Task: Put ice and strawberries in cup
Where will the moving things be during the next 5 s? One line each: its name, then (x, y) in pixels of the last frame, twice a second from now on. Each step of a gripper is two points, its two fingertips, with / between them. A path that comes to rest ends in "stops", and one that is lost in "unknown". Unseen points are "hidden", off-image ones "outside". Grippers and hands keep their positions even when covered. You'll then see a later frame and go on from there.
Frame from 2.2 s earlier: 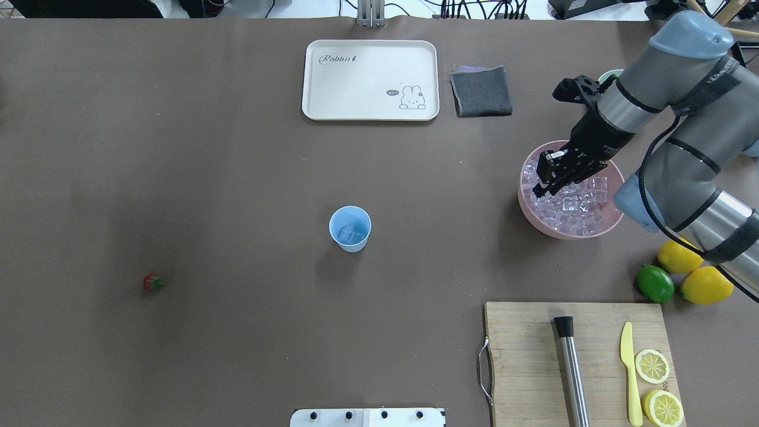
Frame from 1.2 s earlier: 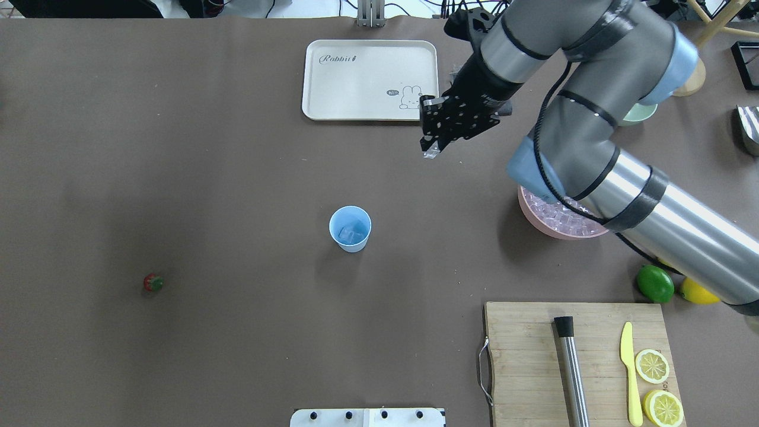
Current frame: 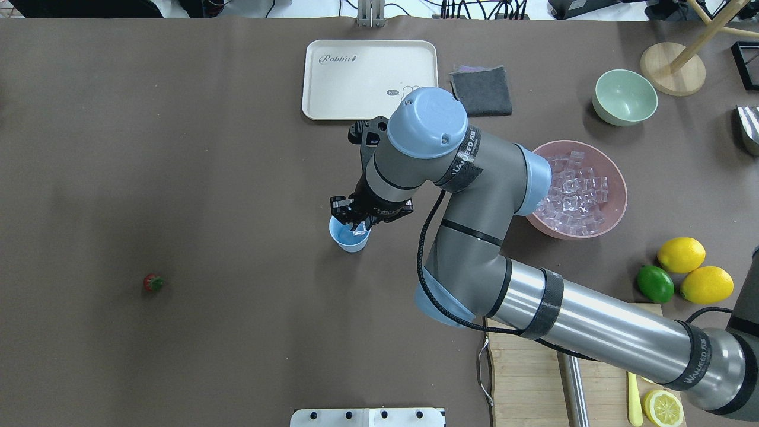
left gripper: outside outside outside outside outside outside (129, 223)/(129, 217) (153, 245)/(153, 239) (166, 266)/(166, 259) (162, 279)/(162, 270) (156, 278)/(156, 269)
right gripper: (352, 225)/(365, 228) (332, 220)/(365, 223) (342, 203)/(397, 206) (418, 169)/(468, 170) (494, 136)/(539, 134) (542, 121)/(586, 119) (585, 110)/(628, 107) stops

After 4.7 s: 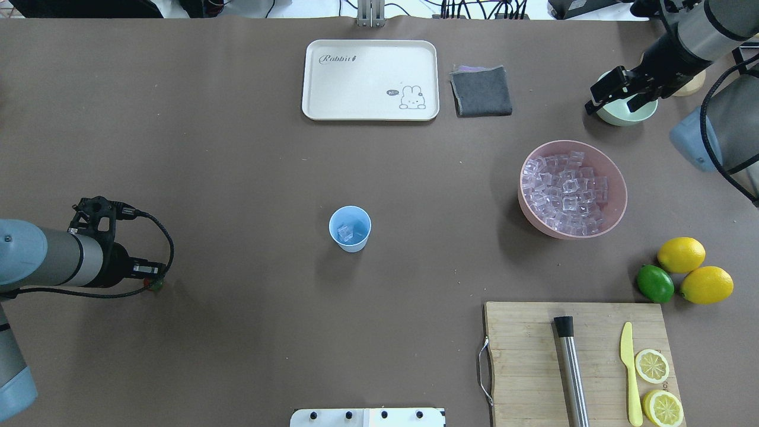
red strawberry: (153, 282) (150, 286) (148, 287) (148, 287) (148, 287) hidden hidden hidden hidden (267, 230) (328, 242)
left gripper: (159, 281)/(159, 272) (155, 277)/(155, 268) (152, 271)/(152, 264) (154, 276)/(154, 268) (157, 281)/(157, 272) (157, 285)/(157, 276) (155, 288)/(155, 280) (157, 280)/(157, 272) (189, 256)/(189, 247) (272, 230)/(272, 220) (341, 242)/(341, 232)
right gripper: (589, 110)/(632, 108) (590, 109)/(634, 106) (592, 108)/(635, 106) (593, 108)/(636, 106) (594, 108)/(637, 106) (595, 108)/(639, 106) (597, 108)/(641, 107) (599, 108)/(643, 107) (603, 106)/(647, 105) (610, 104)/(654, 103) (617, 107)/(661, 107)

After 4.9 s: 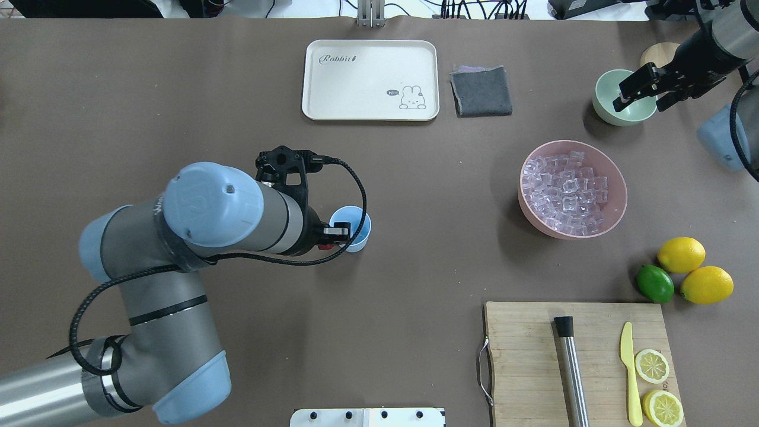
red strawberry: (326, 242) (342, 246) (345, 238) (347, 229) (352, 224) stops
left gripper: (339, 242)/(339, 231) (355, 246)/(355, 237) (358, 238)/(358, 228) (359, 228)/(359, 219) (366, 219)/(366, 208) (317, 161)/(317, 151) (193, 102)/(194, 92) (62, 102)/(63, 92) outside outside outside
right gripper: (617, 107)/(661, 107) (621, 108)/(665, 108) (622, 107)/(666, 107) (623, 106)/(667, 106) (624, 106)/(668, 106) (625, 104)/(669, 104) (640, 103)/(683, 102) (689, 100)/(731, 101) outside outside outside

